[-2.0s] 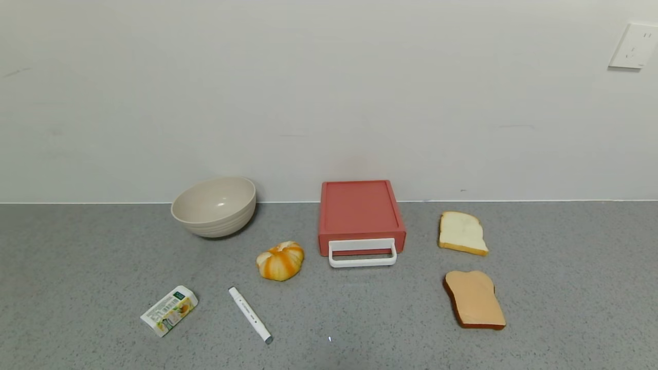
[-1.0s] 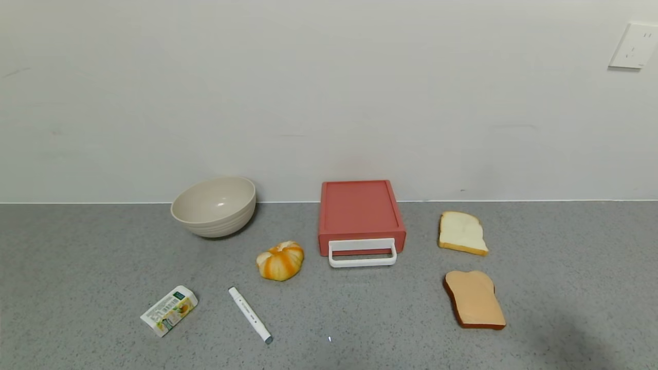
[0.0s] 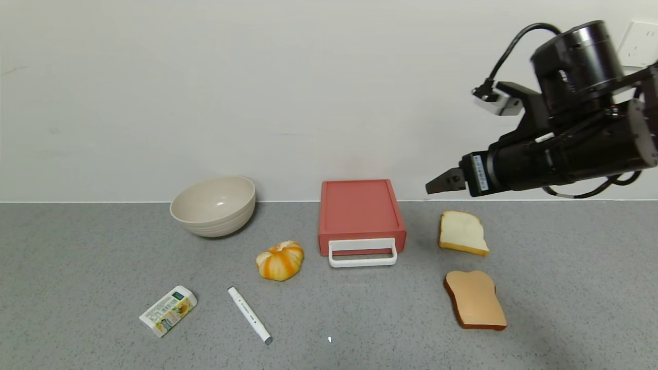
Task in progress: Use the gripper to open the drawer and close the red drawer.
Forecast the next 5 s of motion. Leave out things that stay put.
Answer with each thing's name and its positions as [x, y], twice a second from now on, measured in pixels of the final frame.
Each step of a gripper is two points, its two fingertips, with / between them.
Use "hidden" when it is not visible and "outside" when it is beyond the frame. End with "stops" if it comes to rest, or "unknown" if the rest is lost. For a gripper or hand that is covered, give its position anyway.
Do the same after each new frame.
red drawer with white handle: [361, 223] [361, 223] [361, 223] [361, 223] [361, 223] [361, 223] [361, 226] [362, 230] [363, 242] [364, 255] [364, 266]
robot's right gripper: [425, 192]/[472, 184] [353, 231]/[398, 215] [323, 259]/[367, 243] [311, 264]/[353, 250] [311, 266]/[351, 253] [312, 265]/[352, 253] [314, 271]/[354, 259] [313, 284]/[355, 272] [310, 301]/[355, 290] [306, 317]/[355, 306] [303, 329]/[355, 319]

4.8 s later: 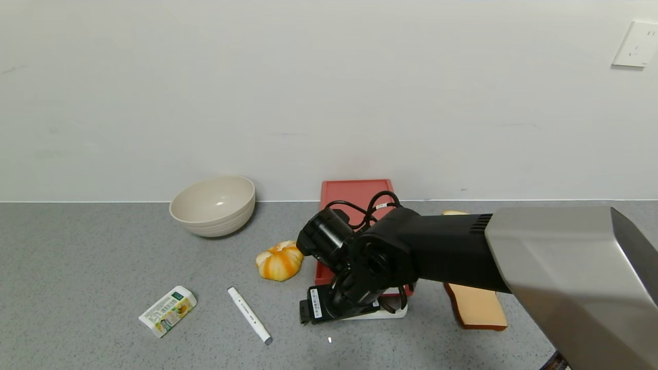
red drawer with white handle: [364, 261] [365, 273] [366, 282] stops
robot's right gripper: [305, 324]/[355, 314] [304, 340]/[357, 328] [303, 348]/[357, 335] [302, 351]/[358, 339] [301, 344]/[358, 331] [325, 300]/[383, 282] [384, 264]/[430, 246] [474, 229]/[504, 223] [497, 218]/[527, 217] [495, 220]/[525, 219] [470, 212]/[508, 212]

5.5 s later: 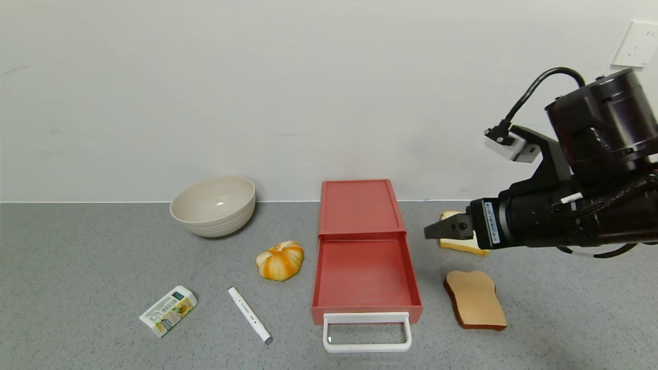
red drawer with white handle: [366, 286] [366, 286] [366, 286] [366, 286] [366, 286] [367, 284] [365, 276] [365, 266] [365, 255] [363, 243] [362, 233]
robot's right gripper: [427, 236]/[477, 231] [390, 283]/[446, 273] [367, 319]/[424, 307] [351, 321]/[408, 314] [341, 324]/[396, 319] [342, 323]/[396, 317] [340, 311]/[392, 306] [337, 301]/[387, 295] [339, 289]/[387, 282] [333, 275]/[379, 269] [331, 262]/[374, 257]

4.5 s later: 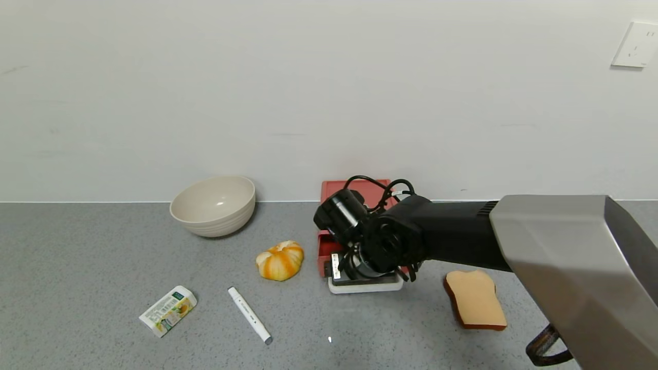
red drawer with white handle: [363, 243] [362, 233] [361, 225] stops
robot's right gripper: [333, 273]/[379, 268] [330, 261]/[374, 256] [330, 252]/[372, 246] [330, 252]/[372, 246] [327, 246]/[370, 238] [335, 226]/[384, 216] [387, 214]/[434, 200] [477, 212]/[525, 197] [614, 240]/outside outside outside

